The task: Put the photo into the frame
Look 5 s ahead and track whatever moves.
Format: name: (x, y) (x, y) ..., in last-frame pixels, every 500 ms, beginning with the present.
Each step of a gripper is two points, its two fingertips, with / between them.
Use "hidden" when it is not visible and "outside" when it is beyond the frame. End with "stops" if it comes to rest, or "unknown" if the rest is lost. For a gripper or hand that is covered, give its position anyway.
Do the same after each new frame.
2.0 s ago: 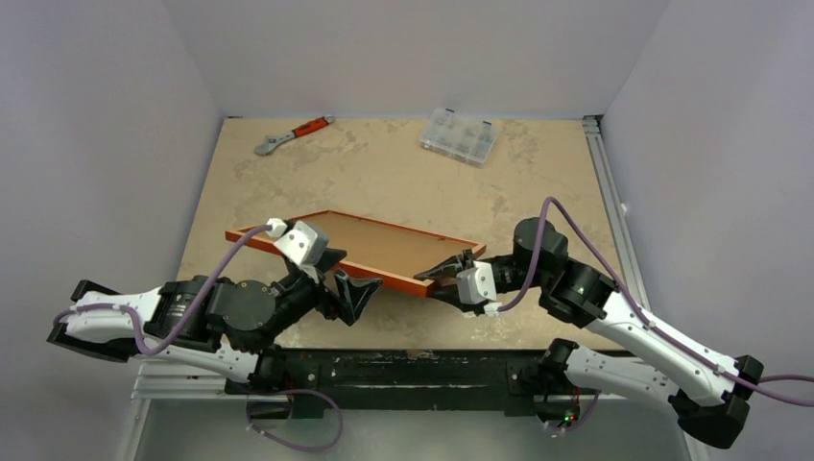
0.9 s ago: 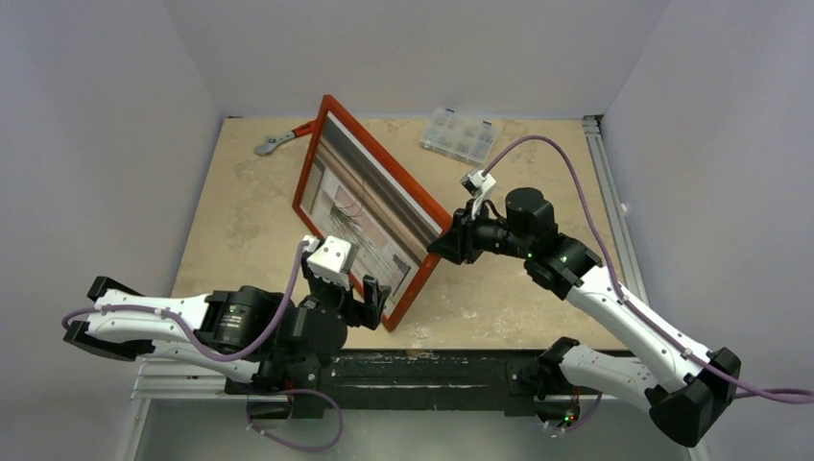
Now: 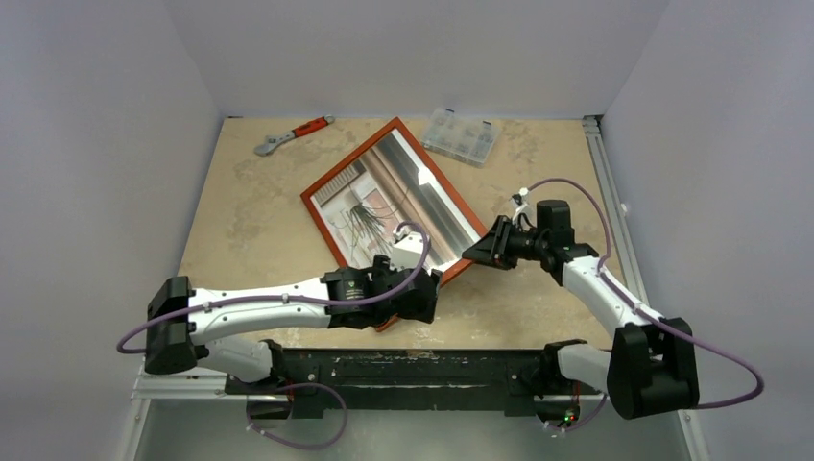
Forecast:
red wooden picture frame with photo: (390, 218) (401, 229) (401, 230) (401, 230) (399, 242) (398, 256) (397, 257) (396, 257) (406, 257) stops
robot's left gripper: (399, 292)/(432, 301) (403, 295)/(435, 305) (409, 297)/(441, 308) (421, 303)/(449, 313) (455, 303)/(481, 311) (453, 250)/(480, 255) (379, 224)/(407, 223) (335, 246)/(372, 245) (312, 269)/(348, 260) (313, 290)/(347, 279) (320, 293)/(354, 284)
robot's right gripper: (467, 256)/(470, 259) (475, 264)/(491, 274) (481, 257)/(507, 268) (476, 260)/(498, 272) (466, 242)/(487, 255) (473, 253)/(499, 266) (468, 279)/(489, 284) (472, 275)/(476, 276) (488, 256)/(500, 258) (480, 263)/(511, 272) (462, 259)/(492, 268)

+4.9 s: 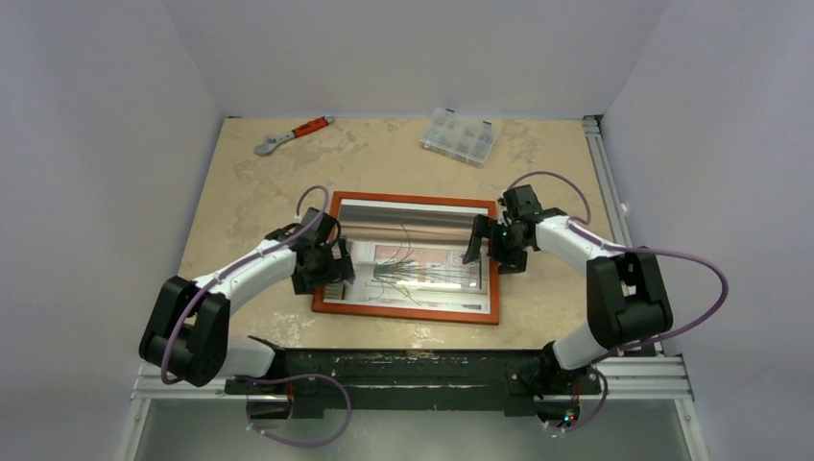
red wooden picture frame with photo: (410, 255) (412, 251) (420, 262) (431, 264) (435, 264) (433, 262) (429, 258) (426, 255) (430, 252) (434, 249) (436, 247)
robot's left gripper: (319, 292)/(352, 282) (342, 318)/(376, 317) (375, 349)/(411, 348) (410, 357)/(445, 363) (427, 314)/(460, 321) (390, 239)/(419, 234) (375, 247)/(407, 241) (344, 266)/(375, 254) (338, 287)/(370, 274) (361, 292)/(392, 283) (368, 295)/(400, 286)
robot's right gripper: (465, 261)/(495, 271) (461, 234)/(493, 238) (454, 217)/(486, 217) (456, 212)/(491, 213) (472, 243)/(507, 248) (479, 290)/(509, 296) (486, 279)/(492, 280) (472, 251)/(502, 253) (465, 264)/(497, 269) (463, 245)/(492, 253) (469, 239)/(499, 248)

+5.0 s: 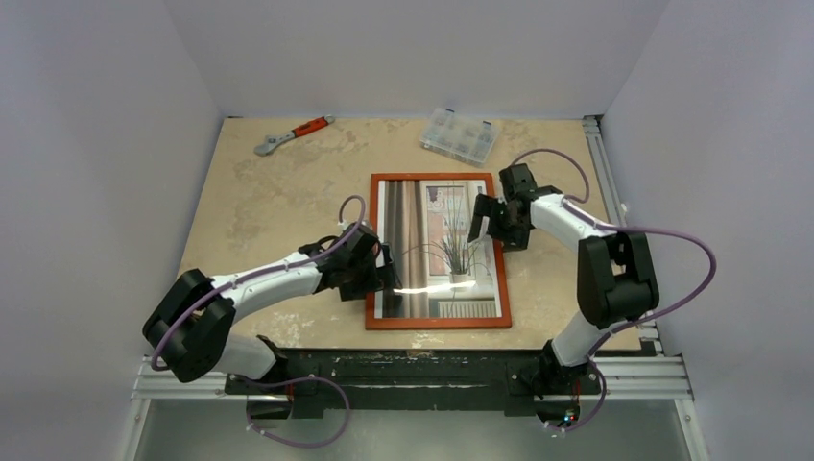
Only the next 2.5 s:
robot's left gripper: (368, 295)/(400, 286) (360, 267)/(387, 260) (311, 244)/(335, 248) (279, 239)/(319, 243) (269, 237)/(307, 237) (270, 227)/(305, 227)
robot's right gripper: (470, 239)/(500, 248) (484, 240)/(516, 248) (496, 233)/(529, 238) (504, 223)/(539, 226) (515, 236)/(550, 241) (515, 221)/(551, 224)

